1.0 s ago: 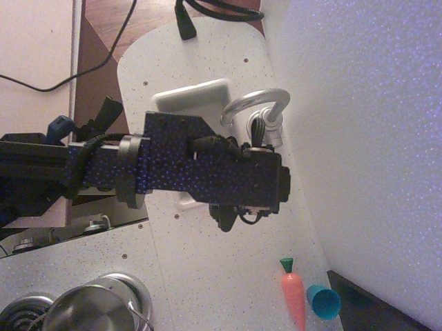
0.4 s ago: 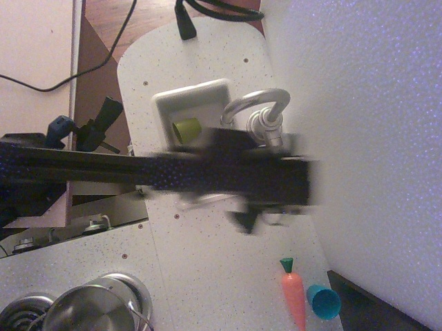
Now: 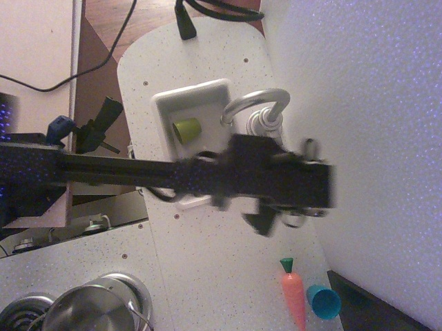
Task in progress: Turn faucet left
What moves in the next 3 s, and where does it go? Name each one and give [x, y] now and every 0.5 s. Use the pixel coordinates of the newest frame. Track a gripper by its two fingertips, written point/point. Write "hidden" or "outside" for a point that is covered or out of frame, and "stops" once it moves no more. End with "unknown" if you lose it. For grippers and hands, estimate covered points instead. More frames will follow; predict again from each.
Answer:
silver curved faucet: [258, 115] [260, 106] [262, 101] stops
black robot gripper: [243, 216]/[238, 172] [246, 162]/[237, 121] [248, 130]/[237, 90] [251, 151]/[243, 109] [253, 158]/[245, 112] [251, 176]/[244, 130] [248, 194]/[243, 148]

